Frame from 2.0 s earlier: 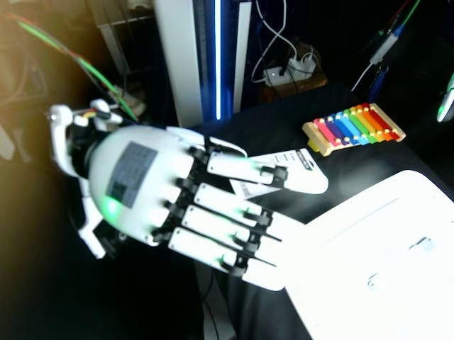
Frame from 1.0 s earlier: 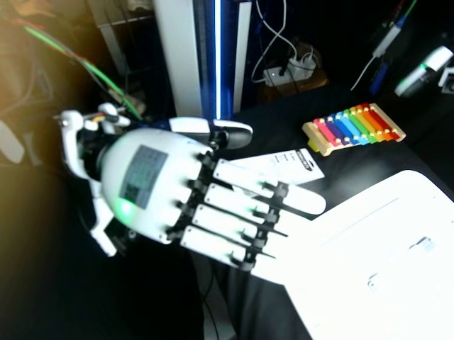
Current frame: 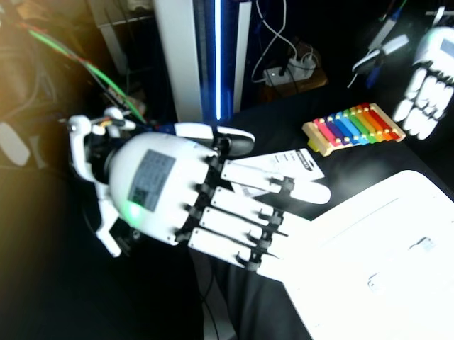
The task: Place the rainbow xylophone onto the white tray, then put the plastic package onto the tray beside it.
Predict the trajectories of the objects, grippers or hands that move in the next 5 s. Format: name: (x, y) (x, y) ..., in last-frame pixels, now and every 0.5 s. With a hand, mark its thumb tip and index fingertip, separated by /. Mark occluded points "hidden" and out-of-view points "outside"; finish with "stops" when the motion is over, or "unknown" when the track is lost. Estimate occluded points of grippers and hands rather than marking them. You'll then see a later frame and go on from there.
rainbow xylophone: (354, 128) (354, 128) (354, 128) (354, 128) (354, 128) (354, 128) (355, 129) (359, 130) (364, 132) (370, 135) (385, 138)
left robot hand: (254, 142)/(330, 195) (255, 142)/(330, 192) (254, 139)/(331, 189) (255, 140)/(333, 189) (256, 140)/(335, 188) (253, 141)/(333, 184) (253, 141)/(333, 184) stops
right robot hand: (354, 70)/(397, 120) (343, 79)/(372, 139) (341, 83)/(367, 144) (338, 85)/(360, 147) (335, 89)/(355, 152) (333, 99)/(350, 160) (337, 107)/(348, 162) (340, 110)/(351, 159) (343, 112)/(353, 156) (348, 116)/(360, 155) (362, 120)/(386, 160)

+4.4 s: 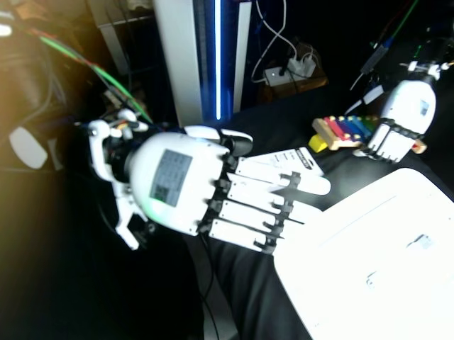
rainbow xylophone: (367, 134) (382, 137) (396, 140) (408, 164) (419, 195) (423, 217) (420, 230) (415, 232) (416, 239) stops
left robot hand: (252, 142)/(330, 186) (251, 143)/(330, 185) (250, 143)/(330, 185) (250, 143)/(331, 184) (250, 142)/(333, 180) (252, 141)/(334, 178) (253, 140)/(335, 175) (253, 136)/(336, 169) (256, 134)/(341, 165) (263, 117)/(362, 137) (252, 111)/(346, 155)
right robot hand: (345, 115)/(355, 154) (360, 119)/(381, 159) (374, 123)/(406, 164) (382, 146)/(426, 192) (388, 175)/(440, 228) (387, 196)/(445, 253) (382, 207)/(443, 269) (378, 208)/(438, 278) (383, 214)/(449, 282) (372, 191)/(453, 247) (382, 153)/(453, 205)

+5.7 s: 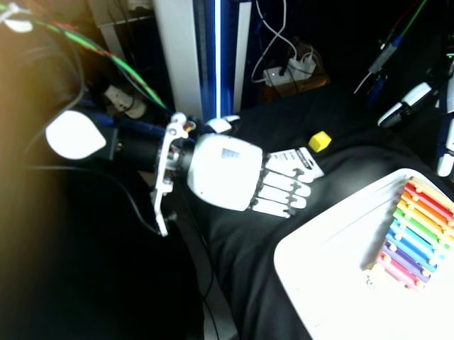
left robot hand: (239, 120)/(314, 177) (244, 118)/(314, 177) (248, 123)/(315, 179) (247, 132)/(313, 182) (246, 140)/(311, 185) (247, 149)/(308, 187) (250, 157)/(304, 188) (253, 162)/(297, 190) (254, 164)/(295, 190) stops
right robot hand: (379, 125)/(442, 175) (375, 119)/(439, 171) (375, 116)/(436, 167) (372, 116)/(432, 167) (370, 115)/(428, 167) (368, 115)/(424, 166) (366, 114)/(421, 166) (366, 115)/(420, 166) stops

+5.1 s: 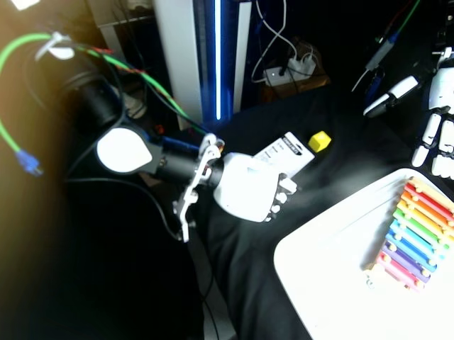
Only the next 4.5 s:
white plastic package: (272, 168) (290, 162) (311, 157) (343, 164) (367, 195) (391, 225) (390, 244) (381, 260) hidden hidden
left robot hand: (255, 166)/(294, 190) (272, 161)/(315, 185) (293, 155)/(339, 178) (322, 162)/(371, 188) (347, 191)/(400, 222) (373, 219)/(434, 254) (373, 234)/(439, 275) (367, 245)/(436, 293) (368, 230)/(443, 288) (371, 208)/(452, 276)
right robot hand: (365, 115)/(416, 166) (364, 115)/(416, 166) (364, 115)/(416, 166) (367, 118)/(420, 168) (369, 119)/(423, 167) (369, 116)/(428, 161) (366, 113)/(427, 156) (363, 111)/(424, 152) stops

